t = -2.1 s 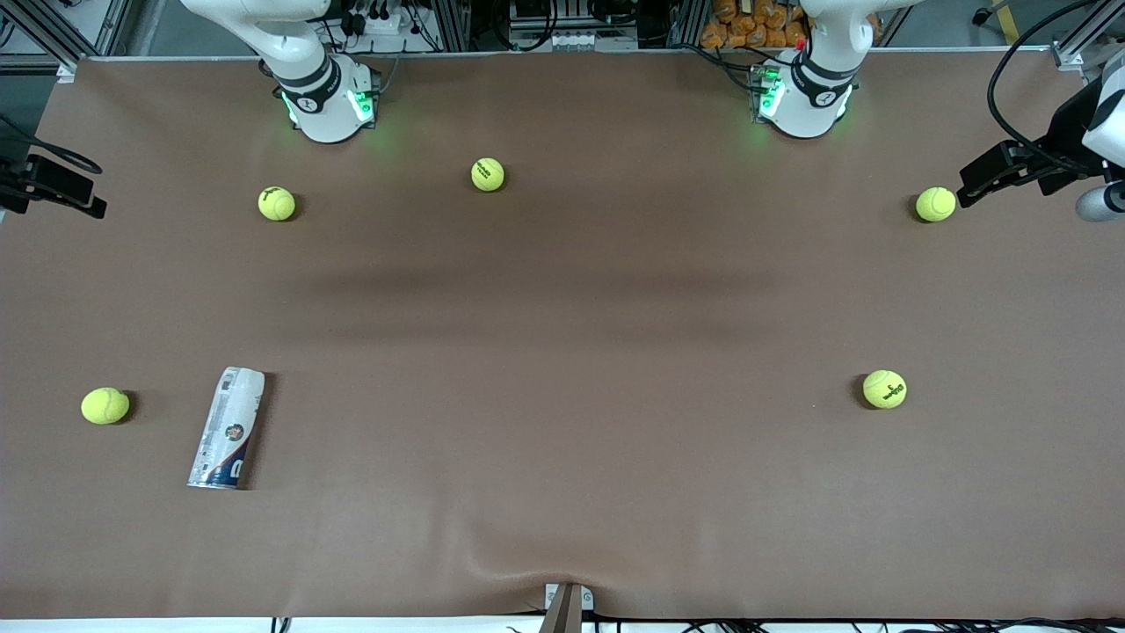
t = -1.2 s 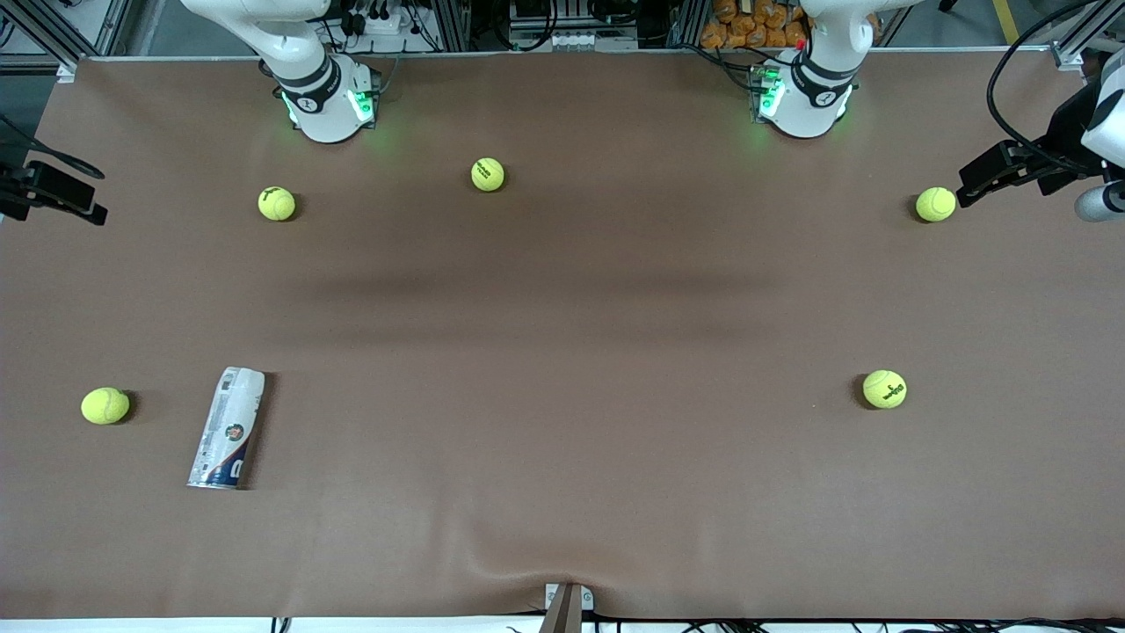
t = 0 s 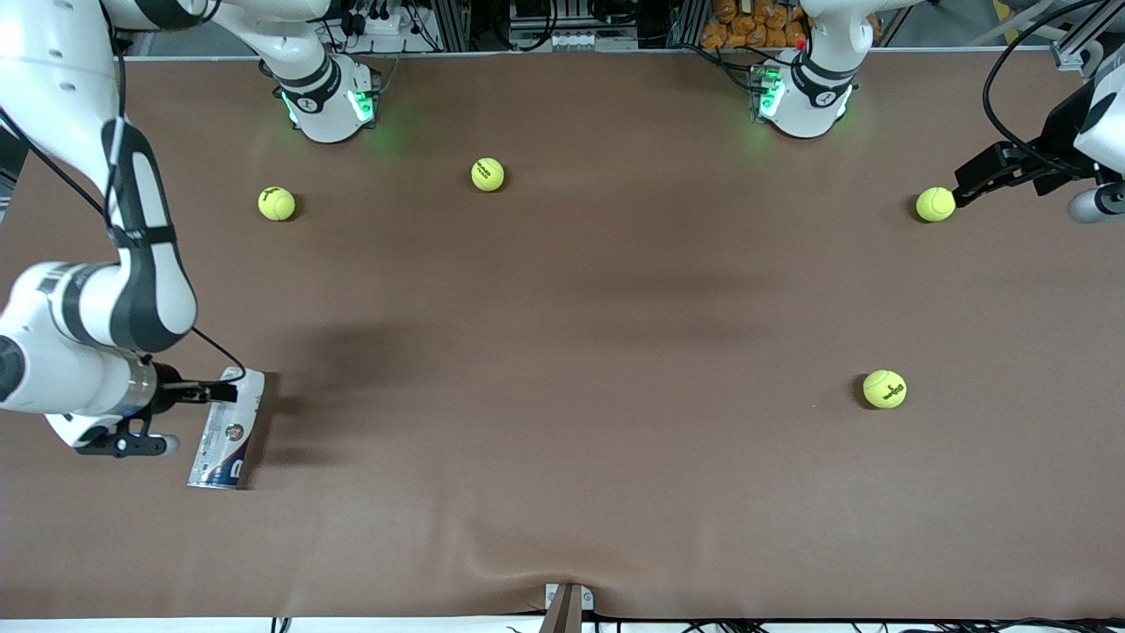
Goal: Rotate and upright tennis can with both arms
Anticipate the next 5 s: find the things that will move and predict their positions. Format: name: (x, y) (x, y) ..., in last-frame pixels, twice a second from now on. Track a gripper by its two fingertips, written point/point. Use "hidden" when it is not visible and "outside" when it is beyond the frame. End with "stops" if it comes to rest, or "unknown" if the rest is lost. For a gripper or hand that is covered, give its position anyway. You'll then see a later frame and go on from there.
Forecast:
white and blue tennis ball can: (227, 427) (227, 427) (226, 427) (225, 427) (227, 429) (242, 433) (352, 410) (463, 387) (516, 369) (529, 353) (543, 338)
robot's right gripper: (179, 394)/(230, 395) (197, 417)/(245, 414) (201, 416)/(248, 414) (204, 420)/(250, 418) (210, 423)/(247, 420) (222, 430)/(261, 421) (330, 412)/(368, 388) (452, 385)/(480, 352) (503, 384)/(518, 348) (533, 367)/(537, 330) (538, 358)/(538, 323)

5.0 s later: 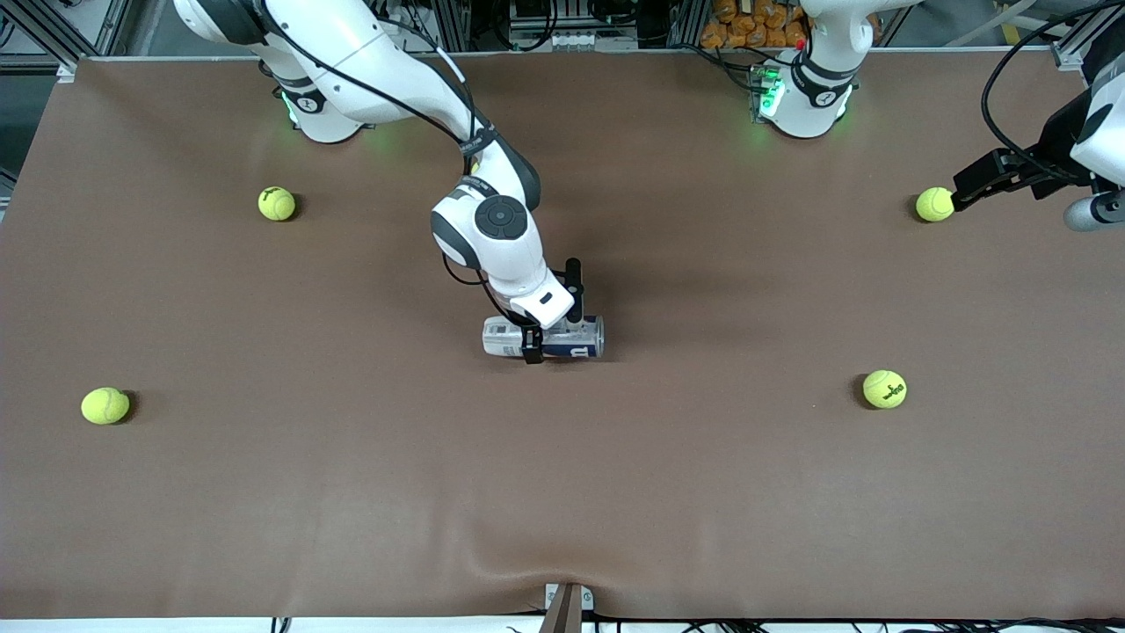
robot's left gripper: (957, 205)/(1031, 193) (955, 206)/(1029, 194) (954, 206)/(1028, 194) (940, 206)/(1013, 196) (929, 210)/(1001, 201) (903, 220)/(974, 215) (859, 244)/(925, 244) (802, 282)/(861, 287) (728, 314)/(775, 318) (663, 345)/(699, 341) (623, 358)/(652, 349)
robot's right gripper: (537, 358)/(538, 323) (537, 361)/(536, 321) (536, 350)/(540, 309) (515, 328)/(538, 287) (378, 343)/(432, 310) (137, 297)/(211, 284) (47, 230)/(121, 227) (41, 211)/(113, 211) (24, 205)/(99, 204) (16, 197)/(91, 202) (15, 196)/(89, 202)

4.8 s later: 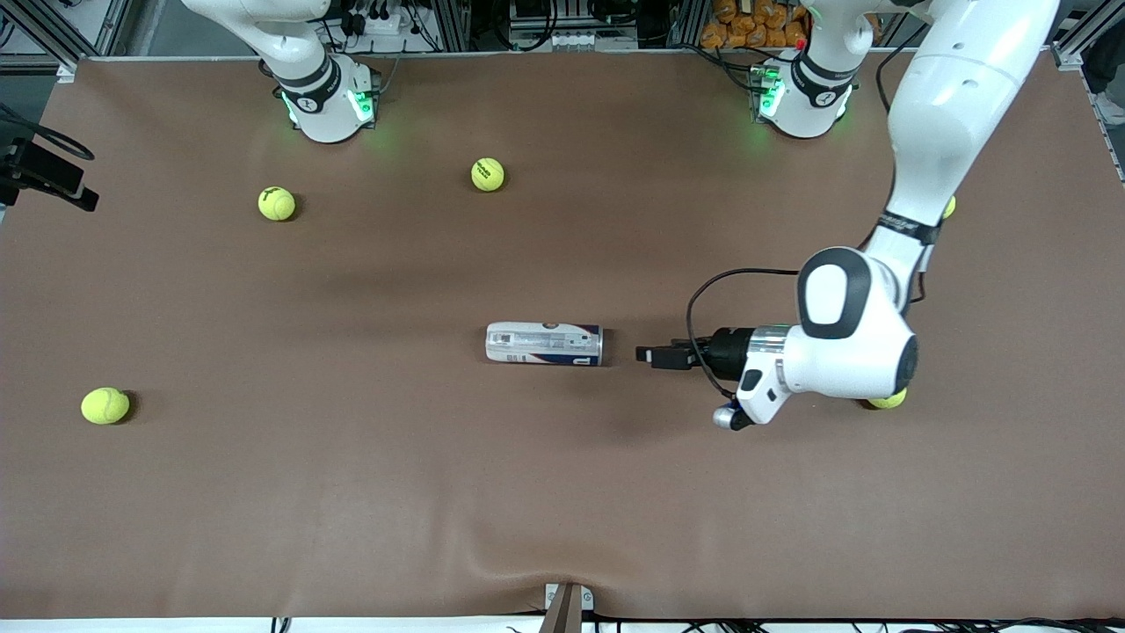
white and blue tennis ball can: (545, 345) (545, 345) (545, 345) (545, 345) (545, 345) (545, 345) (545, 345) (545, 355) (554, 354) (558, 327) (552, 298)
robot's left gripper: (638, 354)/(671, 345) (610, 361)/(630, 354) (606, 362)/(617, 360) (595, 357)/(604, 358) (593, 348)/(601, 349) (584, 343)/(591, 344) (578, 340)/(580, 341) (581, 352)/(581, 352) (593, 354)/(593, 353) (588, 328)/(589, 328) (561, 290)/(563, 290)

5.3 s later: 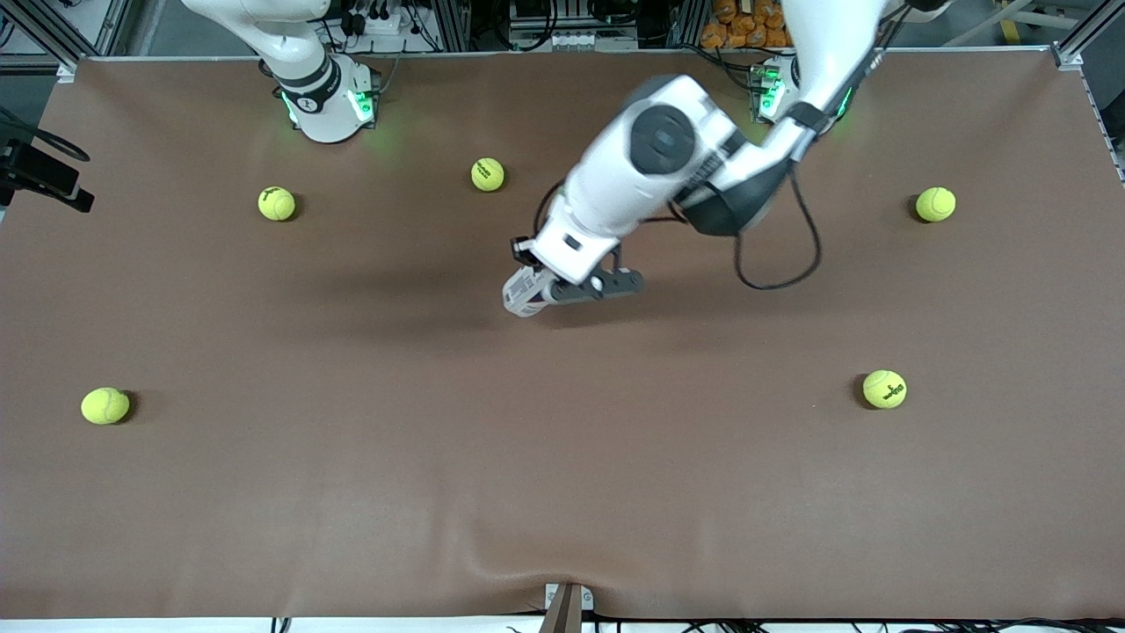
white and blue tennis ball can: (547, 281) (564, 283) (574, 290) stops
robot's left gripper: (535, 265)/(537, 265) (548, 266)/(550, 265) (554, 277)/(557, 276) (539, 282)/(573, 277) (587, 284)/(647, 269) (726, 293)/(792, 272) (840, 259)/(912, 239) (886, 259)/(959, 245) (930, 266)/(1006, 257) (927, 265)/(1003, 257) (957, 240)/(1035, 231)

